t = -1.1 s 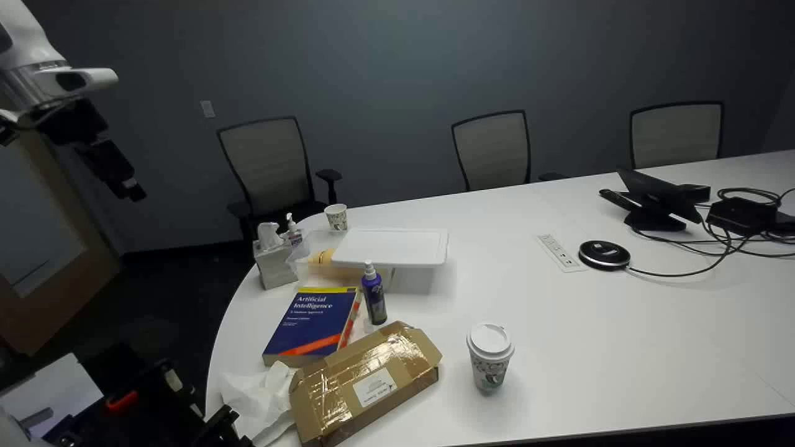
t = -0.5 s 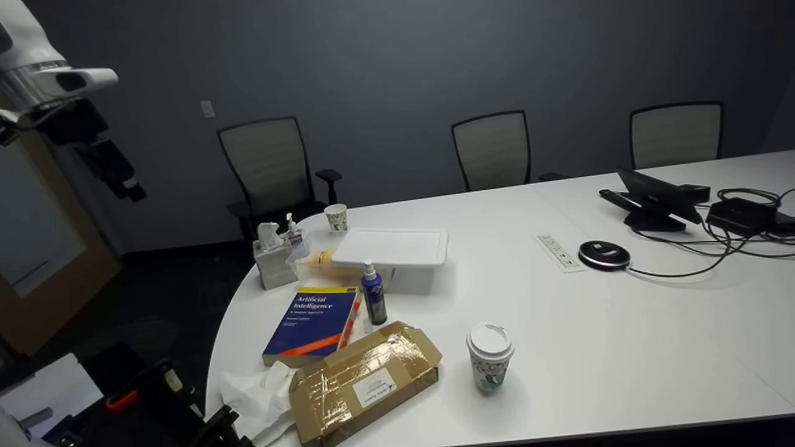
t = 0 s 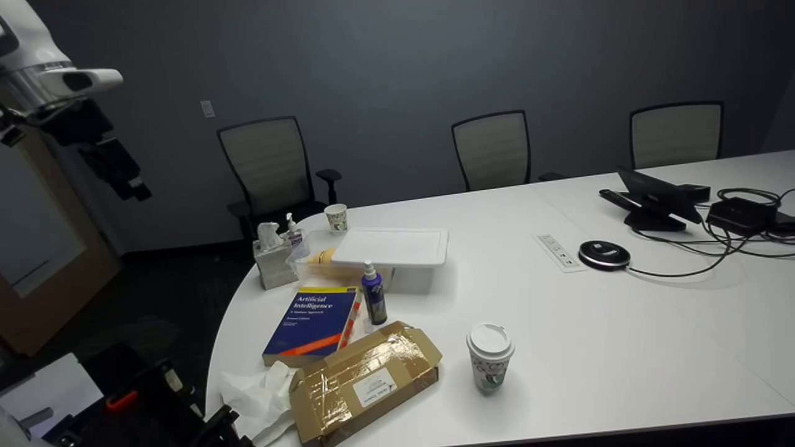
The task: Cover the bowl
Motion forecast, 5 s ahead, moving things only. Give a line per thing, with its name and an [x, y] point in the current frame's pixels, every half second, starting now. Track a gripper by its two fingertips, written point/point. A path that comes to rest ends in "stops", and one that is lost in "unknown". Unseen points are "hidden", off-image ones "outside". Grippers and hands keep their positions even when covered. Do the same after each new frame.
gripper: [148, 196]/[132, 196] [210, 182]/[187, 186] [256, 187]/[228, 189] [286, 200]/[257, 201] [296, 204]/[267, 204] [310, 213]/[282, 213] [324, 223]/[298, 222] [340, 237]/[315, 236] [346, 249]/[322, 247] [346, 250]/[322, 246] [335, 251]/[311, 247]

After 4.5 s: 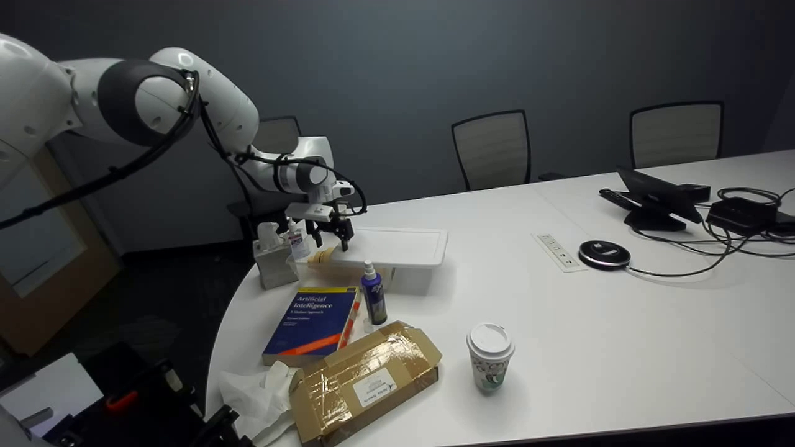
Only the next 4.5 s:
white plastic lid: [389, 247] [378, 245] [367, 242] [360, 244] [355, 245] [349, 246] [345, 247] stops
gripper: [345, 249]/[321, 246] [334, 251]/[310, 247] [323, 257]/[299, 252] [317, 253]/[292, 249] [311, 248]/[286, 243] [306, 246]/[281, 242] [301, 245]/[275, 240] [295, 245]/[268, 239] [295, 245]/[268, 238] [304, 226]/[278, 220]

